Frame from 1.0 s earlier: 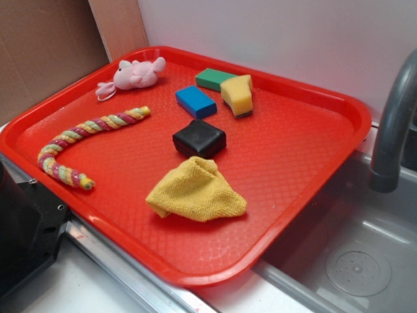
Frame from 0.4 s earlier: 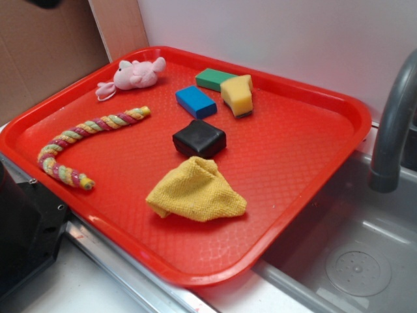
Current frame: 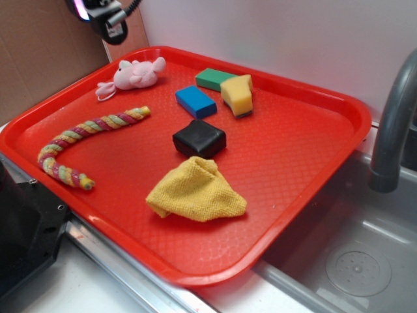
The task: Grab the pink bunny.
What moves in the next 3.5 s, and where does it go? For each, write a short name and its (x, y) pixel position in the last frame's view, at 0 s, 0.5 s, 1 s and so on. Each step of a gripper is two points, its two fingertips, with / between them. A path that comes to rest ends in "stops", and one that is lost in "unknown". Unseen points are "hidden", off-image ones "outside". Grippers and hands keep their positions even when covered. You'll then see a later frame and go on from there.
pink plush bunny: (133, 76) (133, 76) (133, 76) (132, 73) (124, 70) (105, 51) (92, 24) (81, 2)
robot's right gripper: (97, 23)/(120, 40) (104, 47)/(116, 65) (121, 54)/(132, 70) (140, 67)/(150, 85) (142, 83)/(151, 95) (113, 50)/(127, 57) outside (93, 11)/(124, 15)

